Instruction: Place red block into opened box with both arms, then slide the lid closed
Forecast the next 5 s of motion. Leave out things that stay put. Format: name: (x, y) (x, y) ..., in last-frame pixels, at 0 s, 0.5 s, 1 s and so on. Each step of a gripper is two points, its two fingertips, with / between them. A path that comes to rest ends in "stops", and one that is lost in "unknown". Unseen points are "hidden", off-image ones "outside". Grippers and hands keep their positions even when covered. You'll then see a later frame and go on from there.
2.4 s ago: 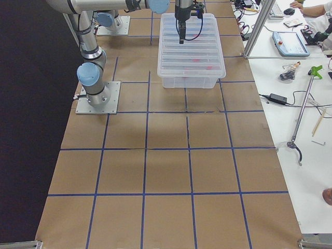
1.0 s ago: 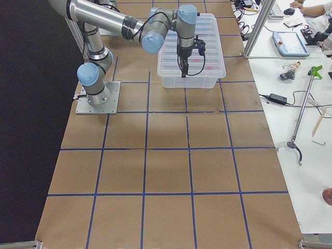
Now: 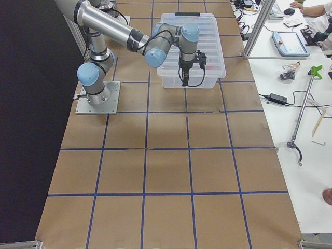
clear plastic lid: (190, 45) (191, 47) (191, 56) (191, 64) (191, 68) stops
robot's left gripper: outside outside outside outside (186, 9)/(175, 9) (190, 19)/(180, 20) (190, 24)/(181, 25) (188, 21)/(184, 21) (187, 6)/(182, 6) (184, 11)/(180, 12) (184, 32)/(179, 32)
robot's right gripper: (183, 73)/(184, 85) (185, 79)/(187, 90) (185, 87)/(189, 98) (184, 98)/(188, 109) (183, 104)/(186, 115) (186, 81)/(188, 91) (185, 42)/(185, 52) (184, 27)/(183, 37) (184, 28)/(184, 38) stops

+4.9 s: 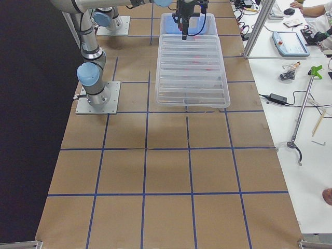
clear plastic lid: (191, 70) (191, 70) (191, 70) (191, 70) (191, 70) (191, 70) (191, 70) (191, 65) (192, 60) (192, 55) (191, 50)
red block: (180, 26) (181, 33) (182, 40) (182, 45) (182, 45) (182, 45) (182, 45) (182, 45) (182, 45) hidden hidden
robot's left gripper: (183, 27)/(179, 28) (183, 41)/(179, 42) (184, 42)/(179, 43) (186, 27)/(175, 27) (182, 7)/(171, 9) outside outside outside stops
robot's right gripper: (184, 30)/(184, 40) (184, 30)/(184, 40) (185, 30)/(184, 40) (186, 32)/(185, 42) (188, 61)/(188, 73) (188, 108)/(189, 123) (183, 117)/(183, 132) (183, 106)/(183, 120) (186, 96)/(185, 110) (187, 89)/(187, 102) (184, 84)/(183, 97)

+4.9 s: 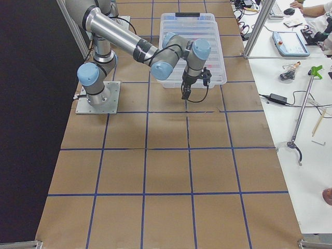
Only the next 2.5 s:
clear plastic lid: (191, 51) (191, 48) (190, 45) stops
robot's right gripper: (184, 86)/(183, 99) (183, 78)/(183, 90) (186, 73)/(186, 85) (187, 54)/(187, 65) (184, 31)/(182, 41) (182, 30)/(182, 41)

